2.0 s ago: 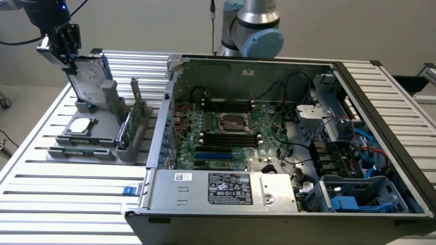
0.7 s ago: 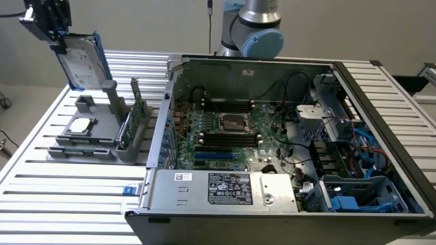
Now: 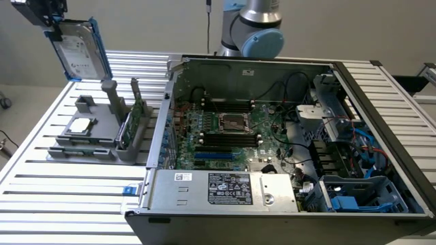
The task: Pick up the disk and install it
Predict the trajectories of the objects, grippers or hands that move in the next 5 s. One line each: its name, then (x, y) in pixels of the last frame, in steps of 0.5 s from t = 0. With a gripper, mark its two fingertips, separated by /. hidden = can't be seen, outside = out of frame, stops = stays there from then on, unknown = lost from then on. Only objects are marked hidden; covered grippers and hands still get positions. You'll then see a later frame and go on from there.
hard disk in blue caddy: (79, 50) (80, 42) (82, 33) (85, 25) (90, 20) (96, 19) (102, 17) (109, 16) (115, 14) (125, 14) (135, 14)
gripper: (56, 40)/(60, 36) (56, 30)/(60, 26) (57, 20)/(61, 16) (60, 11)/(64, 8) (61, 6)/(65, 3) outside outside outside outside outside outside

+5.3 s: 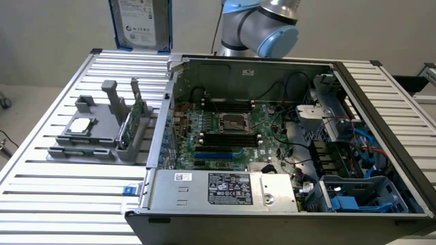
hard disk in blue caddy: (140, 14) (151, 13) (162, 13) (172, 13) (177, 17) (181, 20) (186, 24) (193, 27) (203, 28) (213, 30) (223, 32)
gripper: outside outside outside outside outside outside outside (171, 5)/(173, 1) (183, 7)/(184, 2) (194, 8)/(195, 4) (204, 10)/(205, 6)

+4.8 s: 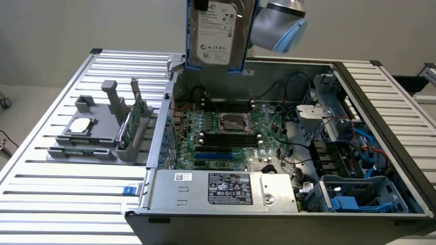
hard disk in blue caddy: (219, 31) (228, 33) (236, 35) (244, 39) (251, 42) (260, 46) (270, 48) (280, 51) (287, 54) (292, 58) (297, 61)
gripper: (201, 10)/(202, 5) (209, 12)/(210, 7) (218, 14)/(218, 9) (225, 18)/(225, 13) (233, 21)/(233, 16) (241, 25)/(240, 20) (251, 29)/(249, 23) (260, 32)/(259, 26) (268, 35)/(266, 29) (273, 40)/(270, 33) (277, 44)/(275, 38)

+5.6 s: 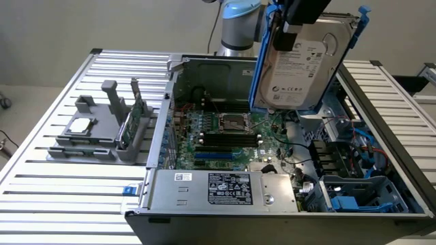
hard disk in blue caddy: (302, 66) (316, 72) (329, 77) (341, 84) (352, 95) (363, 106) (373, 116) (384, 127) (393, 135) (399, 142) (395, 146)
gripper: (283, 50)/(280, 43) (296, 56)/(293, 49) (309, 62)/(305, 55) (323, 69)/(318, 62) (338, 81)/(333, 73) (354, 93)/(348, 85) (369, 106)/(363, 96) (385, 118)/(377, 108) (396, 126)/(388, 116) (405, 134)/(396, 123) (401, 138)/(393, 127)

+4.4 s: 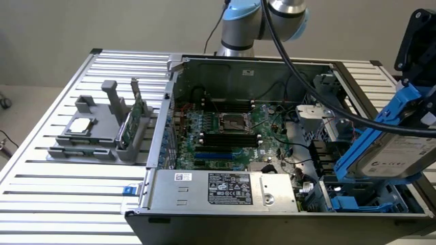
hard disk in blue caddy: (399, 142) (396, 145) (393, 148) (390, 152) (388, 154) (386, 157) (385, 157) (382, 159) (379, 161) (376, 164) (373, 167)
gripper: (405, 133)/(397, 122) (401, 137)/(394, 126) (398, 141)/(390, 130) (394, 144)/(386, 133) (391, 147)/(384, 136) (388, 150)/(381, 139) (387, 151)/(380, 140) (384, 154)/(377, 143) (381, 156)/(375, 145) (377, 159)/(370, 149) (373, 163)/(367, 152)

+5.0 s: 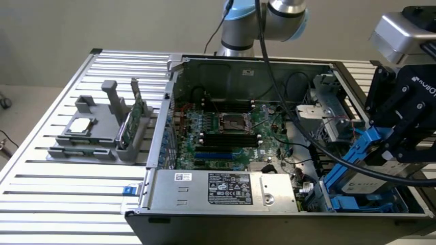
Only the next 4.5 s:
hard disk in blue caddy: (373, 167) (369, 171) (366, 174) (362, 177) (359, 180) (356, 182) (353, 185) (350, 187) (347, 190) (344, 193)
gripper: (373, 163)/(367, 152) (368, 166)/(362, 156) (364, 170)/(358, 159) (361, 173)/(355, 163) (357, 177)/(352, 167) (354, 179)/(349, 170) (351, 182)/(346, 173) (347, 185)/(343, 176) (344, 188)/(340, 179) (341, 191)/(337, 182)

